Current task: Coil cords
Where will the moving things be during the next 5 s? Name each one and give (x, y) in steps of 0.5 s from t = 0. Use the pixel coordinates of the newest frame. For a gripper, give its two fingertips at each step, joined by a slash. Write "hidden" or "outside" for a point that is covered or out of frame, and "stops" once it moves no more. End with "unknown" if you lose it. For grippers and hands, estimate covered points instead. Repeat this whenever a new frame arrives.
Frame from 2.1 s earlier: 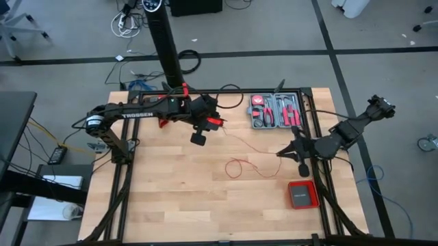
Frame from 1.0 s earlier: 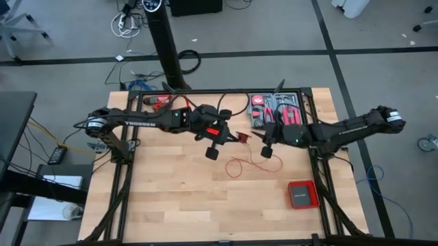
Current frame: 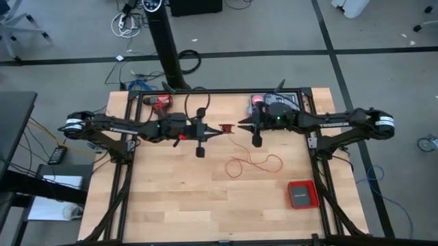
robot's left gripper: (223, 133)/(223, 133) (221, 133)/(221, 133) (222, 131)/(222, 131) (222, 132)/(222, 132) (222, 134)/(222, 134) (222, 134)/(222, 134) (221, 132)/(221, 132) (216, 123)/(216, 129) (219, 126)/(220, 131) (222, 124)/(223, 130) (222, 123)/(223, 129)
robot's right gripper: (238, 126)/(238, 123) (232, 127)/(232, 124) (233, 128)/(232, 125) (231, 128)/(231, 125) (231, 128)/(231, 125) (230, 128)/(230, 125) (230, 126)/(230, 126) (231, 124)/(231, 124) (232, 121)/(232, 121) (232, 118)/(232, 118) (231, 121)/(231, 121)

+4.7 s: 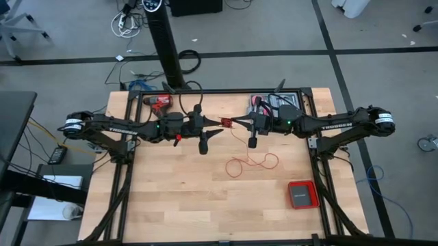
small spool of red wire: (227, 123) (227, 126) (227, 128) (228, 128) (229, 122) (226, 115) (221, 111) (223, 112) (233, 115) (239, 105) (230, 98)
robot's left gripper: (222, 123)/(223, 129) (222, 123)/(223, 129) (222, 123)/(223, 129) (223, 128)/(223, 128) (217, 127)/(217, 127) (218, 125)/(218, 125) (221, 128)/(221, 128) (212, 126)/(212, 126) (208, 119)/(208, 119) (218, 132)/(218, 132) (219, 138)/(219, 138)
robot's right gripper: (231, 119)/(231, 119) (231, 123)/(231, 123) (231, 125)/(231, 125) (232, 123)/(232, 123) (234, 122)/(234, 122) (232, 113)/(232, 113) (225, 107)/(225, 107) (228, 110)/(228, 110) (242, 119)/(242, 119) (245, 104)/(245, 104) (236, 98)/(236, 98)

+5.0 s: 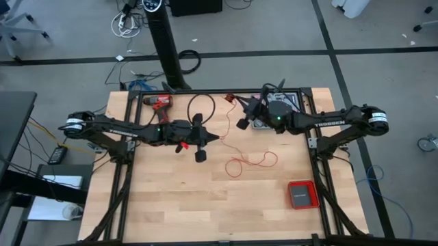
small spool of red wire: (230, 98) (229, 125) (239, 110) (249, 94) (243, 90) (238, 100) (237, 117) (233, 127) (226, 127) (221, 128) (220, 128)
thin red wire: (245, 154) (243, 155) (243, 153) (244, 151) (243, 150) (243, 152) (244, 157) (245, 161) stops
robot's left gripper: (219, 138)/(219, 138) (208, 126)/(208, 126) (207, 121)/(207, 121) (212, 154)/(212, 154) (210, 156)/(210, 156) (205, 135)/(205, 135) (205, 133)/(205, 140) (213, 131)/(214, 139) (215, 127)/(215, 135) (215, 126)/(215, 134) (216, 130)/(217, 131)
robot's right gripper: (236, 98)/(236, 98) (236, 123)/(236, 123) (249, 127)/(249, 127) (258, 96)/(258, 96) (251, 82)/(251, 82) (240, 109)/(240, 109) (247, 118)/(247, 118) (240, 124)/(240, 124) (230, 124)/(230, 124) (227, 125)/(227, 125) (225, 125)/(225, 125)

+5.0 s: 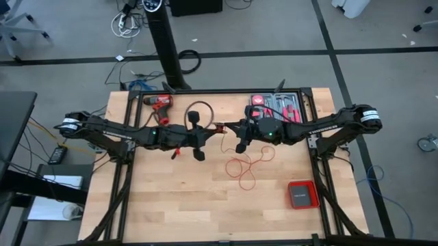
small spool of red wire: (220, 128) (219, 127) (214, 124) (215, 128) (216, 130) (217, 142) (217, 149) (218, 147) (218, 146) (217, 146) (217, 136)
thin red wire: (245, 163) (245, 163) (245, 162) (245, 163) (245, 163) (244, 160) (243, 157) stops
robot's left gripper: (216, 130)/(217, 131) (215, 131)/(215, 131) (210, 128)/(210, 128) (211, 131)/(211, 131) (212, 132)/(212, 132) (213, 148)/(213, 148) (209, 143)/(209, 143) (209, 135)/(209, 135) (214, 144)/(214, 144) (211, 151)/(211, 151) (213, 138)/(213, 138)
robot's right gripper: (225, 125)/(225, 125) (228, 127)/(229, 122) (229, 138)/(230, 133) (225, 136)/(226, 132) (221, 137)/(221, 133) (221, 133)/(221, 133) (218, 126)/(218, 126) (243, 141)/(243, 141) (237, 115)/(237, 115) (238, 121)/(239, 119) (251, 141)/(251, 137)

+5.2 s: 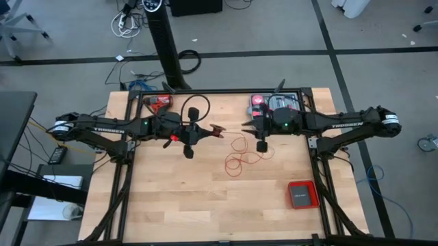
small spool of red wire: (217, 131) (218, 130) (218, 129) (218, 127) (218, 127) (218, 127) (217, 127) (217, 126) (221, 124) (227, 125) (228, 128)
robot's left gripper: (213, 134)/(213, 134) (214, 132)/(214, 132) (214, 130)/(214, 130) (214, 130)/(214, 130) (215, 129)/(215, 129) (214, 130)/(214, 130) (214, 130)/(214, 130) (213, 127)/(213, 128) (210, 121)/(211, 126) (211, 124)/(212, 130) (218, 129)/(219, 134)
robot's right gripper: (241, 130)/(241, 125) (225, 126)/(226, 122) (227, 129)/(228, 125) (226, 128)/(226, 125) (226, 126)/(227, 124) (225, 125)/(225, 122) (222, 126)/(222, 124) (222, 122)/(222, 122) (228, 118)/(228, 118) (233, 125)/(233, 125) (235, 127)/(235, 127)

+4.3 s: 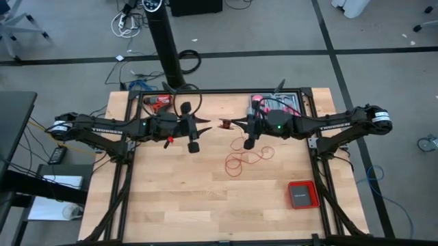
small spool of red wire: (226, 124) (228, 127) (229, 129) (231, 131) (232, 132) (234, 122) (235, 116) (234, 118) (232, 120) (231, 113) (228, 109)
robot's left gripper: (210, 121)/(212, 127) (215, 129)/(216, 134) (222, 129)/(224, 134) (225, 128)/(227, 133) (224, 130)/(224, 130) (222, 130)/(222, 130) (224, 128)/(224, 128) (219, 127)/(219, 127) (205, 118)/(205, 118) (222, 145)/(222, 145) (218, 147)/(218, 147)
robot's right gripper: (232, 121)/(232, 121) (234, 128)/(234, 128) (237, 127)/(237, 127) (236, 129)/(236, 129) (237, 129)/(237, 129) (241, 120)/(241, 120) (238, 111)/(238, 111) (227, 107)/(227, 107) (231, 121)/(231, 121) (242, 110)/(242, 110) (233, 108)/(233, 108)

